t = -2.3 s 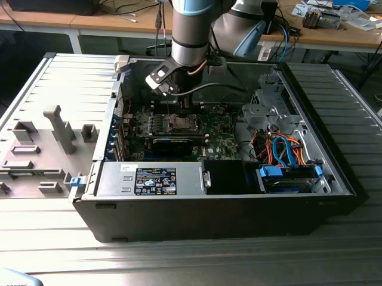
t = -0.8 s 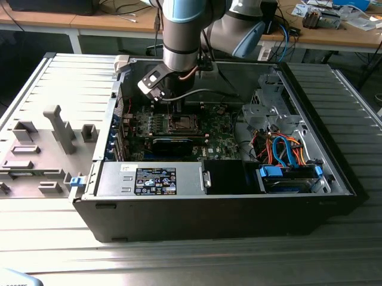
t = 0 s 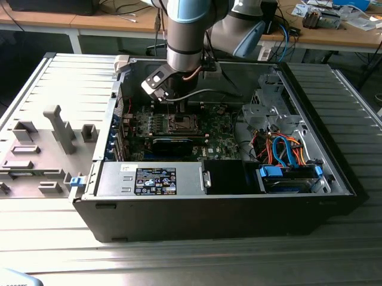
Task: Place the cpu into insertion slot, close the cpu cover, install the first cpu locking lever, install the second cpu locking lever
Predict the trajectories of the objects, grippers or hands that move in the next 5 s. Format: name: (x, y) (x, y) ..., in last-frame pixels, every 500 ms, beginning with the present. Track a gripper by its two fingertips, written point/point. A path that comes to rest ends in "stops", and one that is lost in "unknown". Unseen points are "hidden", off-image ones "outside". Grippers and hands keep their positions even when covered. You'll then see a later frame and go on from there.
gripper: (179, 122)/(179, 121) (182, 119)/(182, 119) (183, 115)/(183, 115) (183, 113)/(183, 112) stops

